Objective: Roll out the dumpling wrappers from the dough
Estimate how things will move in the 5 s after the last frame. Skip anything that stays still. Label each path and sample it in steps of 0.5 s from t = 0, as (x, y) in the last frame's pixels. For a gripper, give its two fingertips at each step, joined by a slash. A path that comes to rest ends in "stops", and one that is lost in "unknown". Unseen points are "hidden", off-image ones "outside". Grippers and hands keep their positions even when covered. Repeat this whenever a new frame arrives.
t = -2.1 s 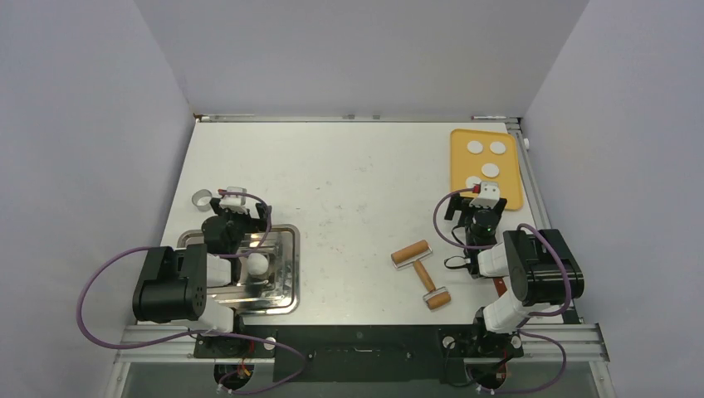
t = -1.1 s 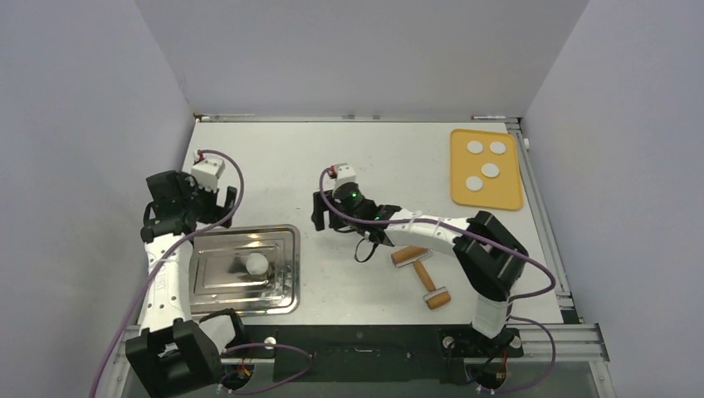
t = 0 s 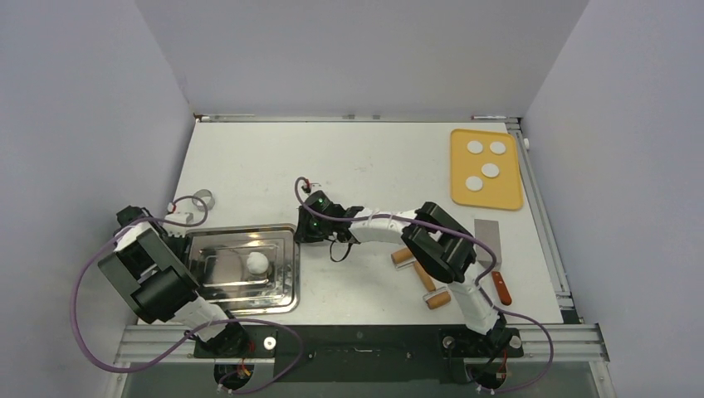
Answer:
steel tray: (238, 269) (290, 255) (317, 247) stops
white dough lump: (256, 263) (309, 249) (339, 240) (341, 240) hidden (341, 240) stops
wooden double-ended roller: (421, 273) (421, 273) (421, 273) (421, 273) (421, 273) (421, 273) (420, 274) (412, 263) (395, 231) (383, 210) (381, 204)
robot's left gripper: (178, 273)/(189, 273) (238, 256)/(246, 260) (256, 246)/(264, 250) (251, 227)/(267, 235) (365, 229)/(358, 262) (438, 261)/(418, 284) (424, 269)/(412, 281) (420, 268)/(418, 272) (392, 214)/(392, 219) (379, 203)/(379, 208) (377, 199)/(378, 203)
robot's right gripper: (297, 238)/(298, 238) (358, 221)/(359, 222) (377, 219)/(377, 219) (367, 207)/(382, 210) (441, 167)/(464, 179) (460, 197)/(480, 212) (462, 199)/(481, 214) (478, 195)/(497, 212) (436, 182)/(452, 193) (392, 189)/(402, 196) (386, 195)/(392, 200)

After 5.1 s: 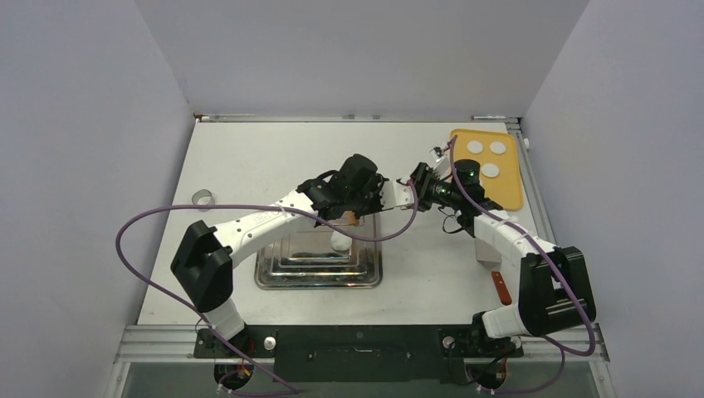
wooden double-ended roller: (381, 202) (381, 202) (383, 204) (379, 196) hidden hidden (345, 255) (343, 259) (343, 264) stops
robot's left gripper: (377, 199)/(378, 203) (376, 198)/(377, 203) (375, 199)/(376, 206) (340, 178)/(349, 205) (255, 205)/(278, 221) (279, 200)/(296, 217) (262, 209)/(279, 224) (260, 230)/(270, 236) (263, 224)/(263, 224) (263, 225)/(263, 225) (263, 217)/(275, 224)
robot's right gripper: (385, 195)/(390, 199) (383, 197)/(387, 200) (383, 199)/(386, 201) (380, 189)/(384, 187) (356, 222)/(359, 215) (341, 241)/(341, 233) (340, 253)/(340, 245) (340, 254)/(340, 247) (342, 261)/(342, 254) (340, 268)/(341, 261) (343, 258)/(344, 251)

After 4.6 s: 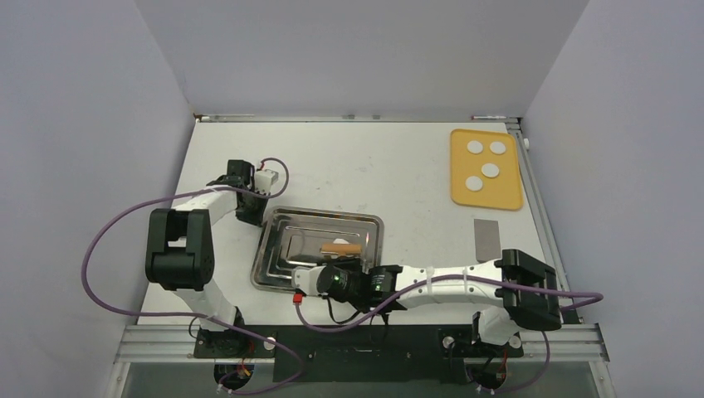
white dough lump: (340, 247) hidden hidden hidden hidden (341, 256) (341, 256) (341, 258) (341, 258) stops
wooden double-ended roller: (341, 272) (345, 263) (345, 263) (350, 248) (350, 268) (346, 274) (344, 277) (343, 281) (342, 272) (342, 275) (339, 282)
robot's left gripper: (262, 226)/(262, 226) (280, 206)/(291, 219) (308, 206)/(310, 227) (312, 216)/(313, 218) (308, 216)/(308, 216) stops
robot's right gripper: (341, 268)/(341, 261) (344, 259)/(344, 252) (343, 257)/(343, 250) (347, 243)/(348, 236) (349, 270)/(349, 263) (346, 278)/(346, 271) (344, 278)/(345, 271) (343, 276)/(344, 269) (343, 270)/(344, 263) (343, 269)/(344, 262) (341, 280)/(342, 273)

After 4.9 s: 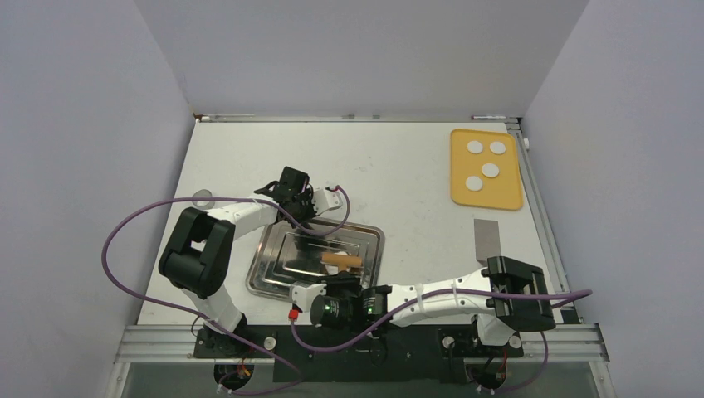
steel tray: (316, 263) (316, 263) (316, 263) (316, 263) (316, 262) (317, 259) (319, 256) (323, 253) (326, 250) stops
white dough lump: (338, 263) hidden hidden (338, 263) (339, 263) (343, 259) (347, 255) (351, 250) (354, 243) (352, 238) (350, 237)
wooden double-ended roller: (339, 284) (338, 272) (333, 280) (331, 288) (333, 293) (337, 289) (340, 283) (345, 286) (347, 288) (348, 269) (349, 256)
robot's right gripper: (341, 283)/(342, 276) (339, 267)/(341, 260) (324, 272)/(325, 264) (333, 289)/(333, 282) (335, 284)/(335, 277) (340, 293)/(339, 286) (344, 290)/(343, 283) (347, 283)/(346, 276) (351, 279)/(351, 272) (347, 246)/(347, 238) (352, 258)/(351, 251)

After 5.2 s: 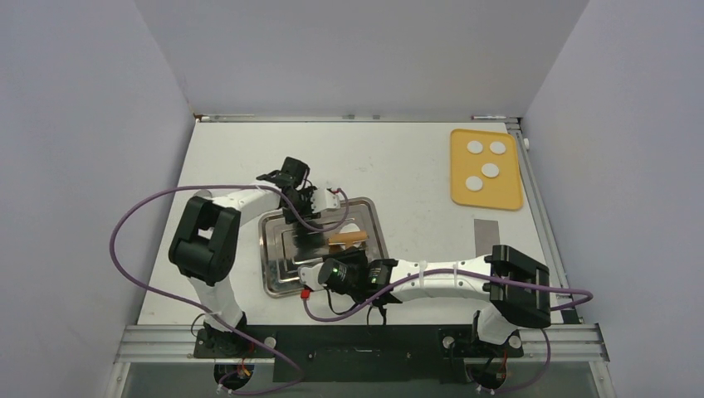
wooden double-ended roller: (350, 259) (350, 258) (350, 255) (350, 255) (351, 255) (349, 244) (353, 248) (355, 254) stops
robot's left gripper: (300, 211)/(301, 220) (315, 210)/(315, 210) (315, 210)/(315, 210) (315, 208)/(315, 208) (315, 207)/(315, 207) (315, 208)/(315, 208) (313, 216)/(313, 216) stops
robot's right gripper: (352, 258)/(351, 252) (354, 261)/(354, 254) (353, 263)/(353, 257) (352, 263)/(352, 256) (353, 262)/(353, 255) (347, 240)/(347, 233) (355, 240)/(354, 233) (358, 254)/(358, 247) (355, 260)/(355, 254) (353, 265)/(352, 259) (352, 255)/(352, 248)

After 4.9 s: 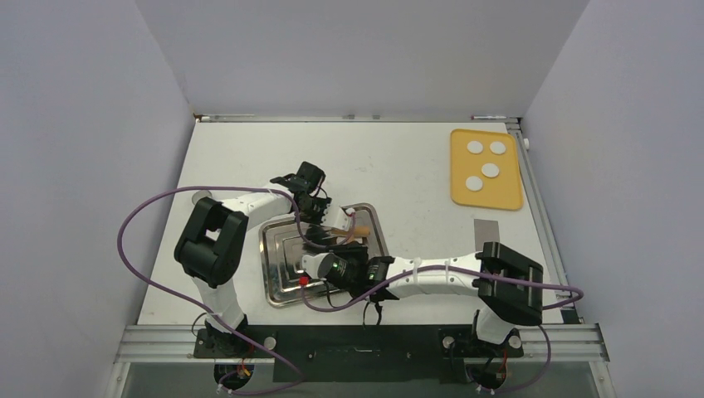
wooden double-ended roller: (350, 254) (349, 265) (348, 270) (344, 260) (343, 254) (345, 266) (343, 258) (343, 262) (342, 258) (342, 262) (343, 272)
robot's right gripper: (352, 254)/(352, 247) (351, 265)/(352, 258) (350, 271)/(350, 264) (348, 261)/(348, 254) (347, 259)/(348, 251) (349, 275)/(348, 267) (346, 270)/(346, 262) (345, 260)/(345, 252) (348, 273)/(348, 265) (348, 279)/(348, 270) (347, 268)/(347, 259)

